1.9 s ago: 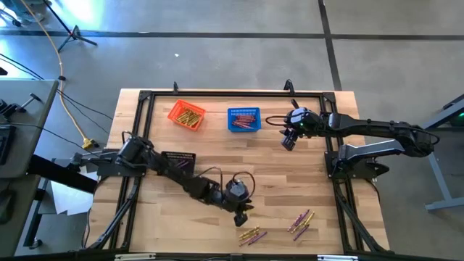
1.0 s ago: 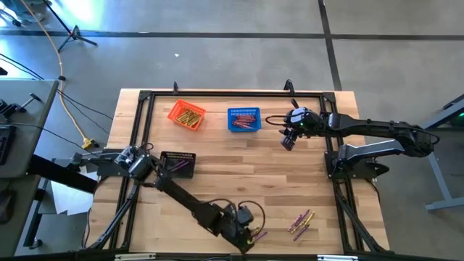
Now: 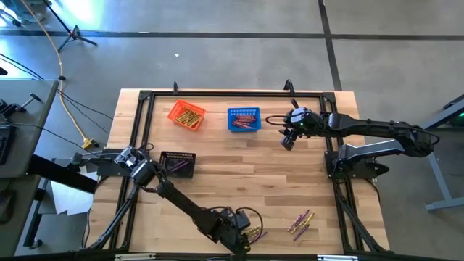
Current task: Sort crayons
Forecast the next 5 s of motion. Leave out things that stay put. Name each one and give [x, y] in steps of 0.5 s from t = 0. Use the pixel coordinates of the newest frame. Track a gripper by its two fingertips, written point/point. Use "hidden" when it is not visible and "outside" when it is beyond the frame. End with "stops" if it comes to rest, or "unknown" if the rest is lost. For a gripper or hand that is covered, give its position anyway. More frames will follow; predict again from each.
yellow crayon: [249, 235] [249, 233] [248, 230] hidden hidden hidden hidden hidden hidden [188, 117] [188, 117]
robot's left gripper: [243, 227]/[247, 235] [241, 222]/[244, 230] [241, 218]/[243, 223] [246, 209]/[246, 210] [234, 175]/[234, 175] [200, 137]/[201, 137] [196, 121]/[197, 121] [191, 112]/[192, 112] [189, 112]/[192, 113] [219, 130]/[221, 132] [250, 177]/[252, 179]

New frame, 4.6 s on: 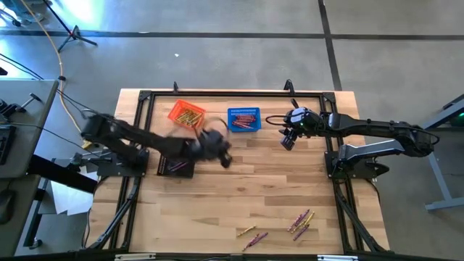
robot's left gripper: [229, 142]/[231, 144] [252, 187]/[254, 190] [253, 220]/[255, 223] [244, 232]/[246, 235] [242, 228]/[244, 231] [244, 229]/[245, 232] [244, 227]/[244, 230] [247, 226]/[247, 226] [245, 215]/[245, 215] [216, 162]/[216, 162] [190, 124]/[190, 124]

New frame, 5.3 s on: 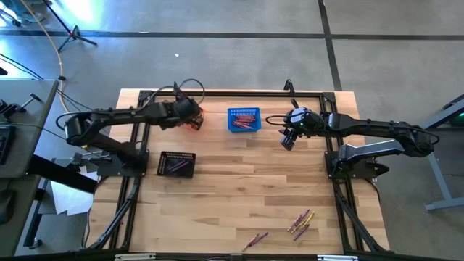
robot's left gripper: [188, 113]/[188, 113] [187, 108]/[188, 108] [207, 124]/[210, 126] [239, 178]/[241, 181] [249, 209]/[251, 213] [252, 231]/[253, 235] [251, 241]/[251, 245] [247, 241]/[247, 245] [245, 228]/[246, 233] [243, 220]/[243, 223] [244, 218]/[244, 218]

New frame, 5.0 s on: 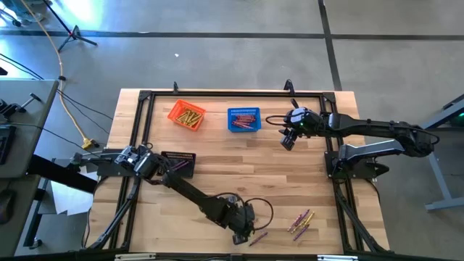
red crayon: hidden hidden hidden hidden [210, 115] [233, 111] [242, 115] [244, 119] stops
robot's left gripper: [244, 218]/[244, 218] [229, 201]/[229, 201] [199, 176]/[199, 176] [199, 144]/[200, 144] [202, 120]/[202, 121] [231, 112]/[232, 112] [240, 116]/[240, 117] [240, 117]/[242, 122] [244, 154]/[245, 160] [247, 193]/[248, 199] [243, 206]/[243, 212]

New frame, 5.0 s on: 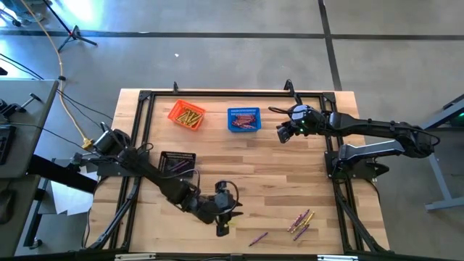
purple crayon: [257, 239] [257, 239] [257, 239] [257, 239] [257, 239] [257, 239] [257, 236] [254, 227] hidden hidden [184, 158]
robot's left gripper: [243, 206]/[243, 212] [243, 203]/[243, 209] [238, 200]/[239, 206] [232, 202]/[233, 209] [226, 213]/[227, 219] [221, 220]/[222, 226] [217, 221]/[218, 227] [212, 205]/[214, 211] [196, 185]/[198, 192] [191, 168]/[194, 175] [187, 160]/[190, 167]
robot's right gripper: [278, 127]/[282, 124] [275, 147]/[278, 144] [279, 182]/[280, 178] [277, 224]/[274, 218] [266, 241]/[262, 235] [260, 239]/[256, 233] [259, 234]/[259, 233] [256, 220]/[256, 220] [243, 177]/[243, 177] [205, 149]/[205, 148] [186, 155]/[186, 155]

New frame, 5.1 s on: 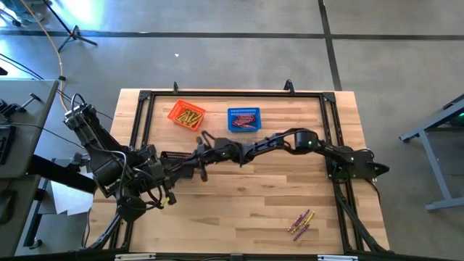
robot's right gripper: [181, 162]/[181, 161] [177, 167]/[177, 165] [193, 168]/[191, 163] [246, 175]/[245, 170] [280, 184]/[281, 179] [296, 206]/[295, 202] [293, 208]/[290, 204] [297, 219]/[293, 215] [292, 224]/[288, 220] stops

